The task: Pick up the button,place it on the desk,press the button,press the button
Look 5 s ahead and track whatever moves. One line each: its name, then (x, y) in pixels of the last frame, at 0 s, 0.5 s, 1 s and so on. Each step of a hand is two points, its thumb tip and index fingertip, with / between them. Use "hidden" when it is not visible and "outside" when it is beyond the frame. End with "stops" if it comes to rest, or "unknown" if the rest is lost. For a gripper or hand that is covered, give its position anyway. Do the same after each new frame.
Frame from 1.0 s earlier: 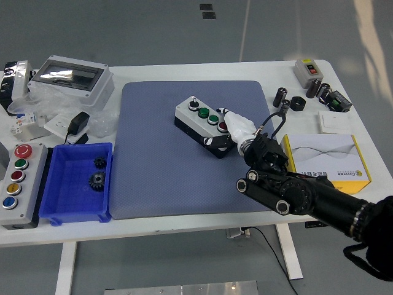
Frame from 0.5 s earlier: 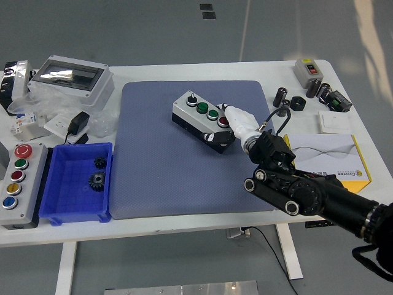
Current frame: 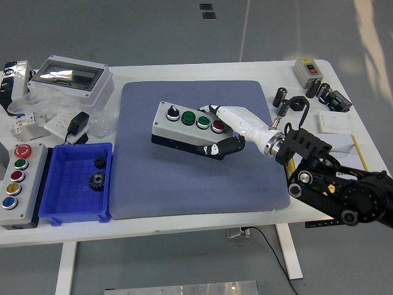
grey four-button control box: (192, 130) (193, 155) (195, 160) (200, 160) (204, 159) (206, 160) stops
white five-fingered robot hand: (198, 149)/(200, 109) (201, 172)/(195, 135) (203, 176)/(198, 139) (209, 176)/(198, 140) (212, 169)/(201, 137) (214, 168)/(203, 136) (219, 154)/(203, 129) (235, 134)/(223, 111) (240, 147)/(225, 133) (233, 153)/(220, 146) (230, 154)/(217, 148)

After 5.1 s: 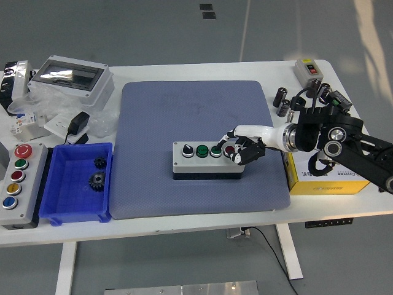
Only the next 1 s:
white five-fingered robot hand: (230, 154)/(217, 148) (226, 143)/(211, 137) (258, 93)/(247, 78)

